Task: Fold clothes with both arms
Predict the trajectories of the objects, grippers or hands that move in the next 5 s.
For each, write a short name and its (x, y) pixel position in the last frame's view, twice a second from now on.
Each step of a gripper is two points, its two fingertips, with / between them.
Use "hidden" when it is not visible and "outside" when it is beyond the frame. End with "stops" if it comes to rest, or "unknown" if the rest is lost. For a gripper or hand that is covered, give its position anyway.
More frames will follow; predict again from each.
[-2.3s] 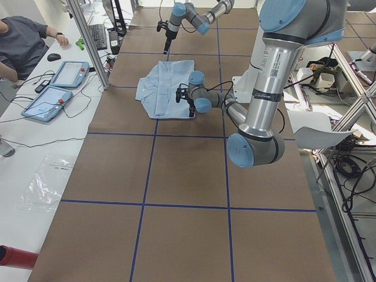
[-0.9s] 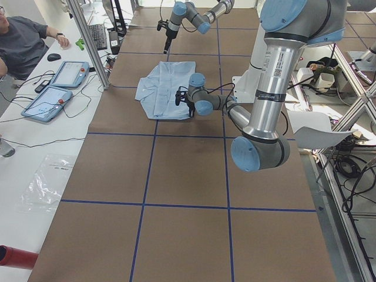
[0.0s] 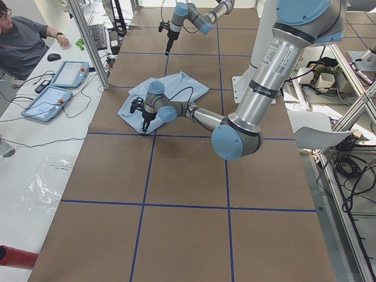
light blue shirt: (162, 100) (159, 101) (156, 102) (154, 103) (154, 103) (154, 103) (154, 103) (154, 102) (160, 98) (169, 91) (171, 89)
robot's left gripper: (143, 132)/(143, 131) (119, 126)/(119, 126) (121, 132)/(127, 123) (129, 132)/(135, 119) (131, 132)/(137, 119) stops
robot's right gripper: (166, 55)/(169, 48) (168, 55)/(170, 49) (168, 60)/(170, 54) (160, 75)/(165, 68) (161, 82)/(165, 76) (165, 85)/(168, 80) (166, 84)/(168, 81) (167, 82)/(168, 82) (172, 77)/(172, 77) (189, 71)/(189, 71) (194, 71)/(194, 71)

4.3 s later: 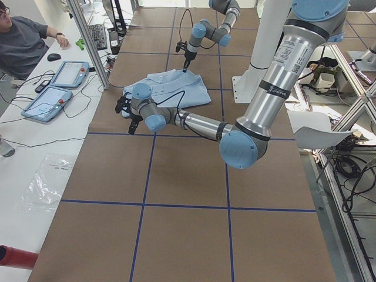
robot's right gripper: (185, 71)/(185, 71) (194, 71)/(194, 71) (191, 69)/(191, 69) (184, 70)/(185, 62) (183, 79)/(182, 70) (188, 81)/(185, 71) (190, 83)/(187, 73) (190, 84)/(187, 73) (190, 80)/(185, 69) (185, 69)/(181, 58) (187, 59)/(182, 49)

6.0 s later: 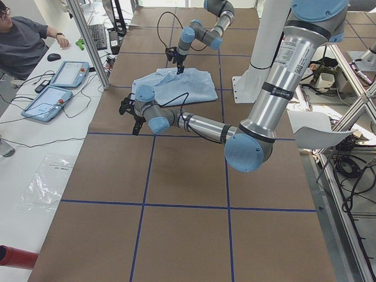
robot's left gripper: (137, 134)/(143, 120) (137, 134)/(143, 121) (137, 134)/(143, 121) (137, 133)/(143, 120) (138, 131)/(144, 118) (167, 114)/(169, 100) (201, 102)/(199, 90) (212, 101)/(209, 90) (212, 102)/(210, 93) stops
robot's right gripper: (178, 74)/(174, 64) (180, 77)/(176, 67) (180, 76)/(175, 66) (173, 64)/(168, 54) (172, 58)/(168, 48) (176, 59)/(175, 51) (181, 58)/(181, 52) stops

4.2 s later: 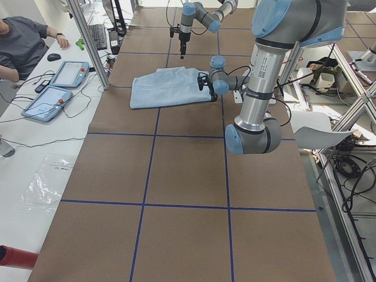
robot's right gripper: (182, 59)/(181, 52) (182, 59)/(181, 52) (182, 59)/(181, 52) (187, 59)/(188, 53) (202, 69)/(207, 64) (205, 76)/(212, 71) (204, 78)/(211, 73) stops

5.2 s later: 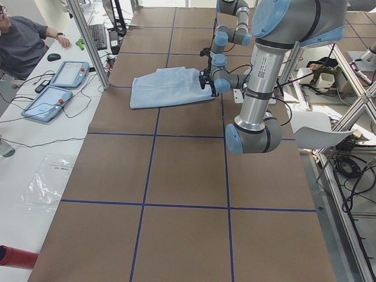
light blue shirt: (173, 88) (173, 88) (173, 88) (177, 87) (181, 87) (184, 86) (181, 87) (178, 88) (176, 88) stops
robot's left gripper: (213, 96)/(213, 96) (213, 96)/(213, 96) (213, 95)/(213, 95) (217, 85)/(217, 84) (224, 74)/(224, 74) (212, 76)/(212, 76) (193, 79)/(193, 78) (177, 84)/(177, 84) (163, 91)/(163, 91) (156, 97)/(156, 97) (153, 99)/(155, 91)
robot's right gripper: (205, 79)/(211, 75) (208, 78)/(208, 77) (208, 77)/(208, 77) (213, 69)/(213, 69) (222, 59)/(223, 59) (213, 60)/(213, 60) (197, 60)/(198, 59) (182, 65)/(182, 65) (169, 72)/(169, 72) (164, 76)/(164, 75) (159, 74)/(163, 70)

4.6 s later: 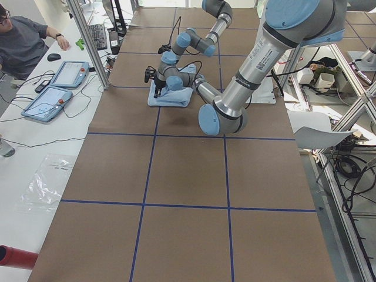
robot's left gripper: (155, 98)/(155, 97) (155, 100)/(156, 90) (165, 103)/(167, 92) (159, 105)/(160, 95) (144, 107)/(146, 97) (145, 104)/(147, 94) (157, 100)/(160, 90) (163, 99)/(168, 88) (156, 115)/(166, 105) (154, 146)/(165, 134) (159, 175)/(169, 159)
robot's right gripper: (163, 75)/(163, 75) (159, 73)/(164, 68) (160, 71)/(165, 64) (161, 70)/(166, 64) (162, 70)/(166, 64) (162, 69)/(166, 62) (161, 58)/(163, 50) (165, 49)/(167, 42) (176, 35)/(176, 29) (181, 20)/(179, 15) (193, 7)/(191, 1)

